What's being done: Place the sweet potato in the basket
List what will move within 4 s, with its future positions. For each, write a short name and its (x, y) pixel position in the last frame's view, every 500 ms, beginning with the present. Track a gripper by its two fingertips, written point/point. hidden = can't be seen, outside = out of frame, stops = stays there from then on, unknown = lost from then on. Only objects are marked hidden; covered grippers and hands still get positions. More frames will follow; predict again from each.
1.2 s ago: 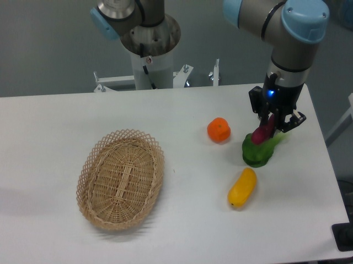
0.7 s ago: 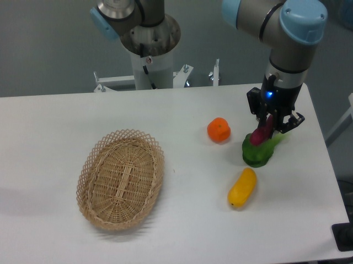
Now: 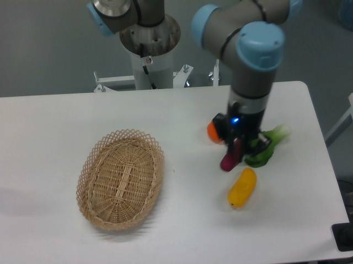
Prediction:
purple sweet potato: (232, 156) (172, 182) (120, 184) (114, 182) (116, 180) stops
gripper: (241, 158)/(233, 153) (175, 188)/(166, 184) (122, 188)/(115, 183) (117, 188)/(112, 183) (120, 183)/(115, 177) (128, 188)/(111, 169) (165, 189)/(140, 175) (235, 173)/(205, 159) (270, 140)/(242, 121)

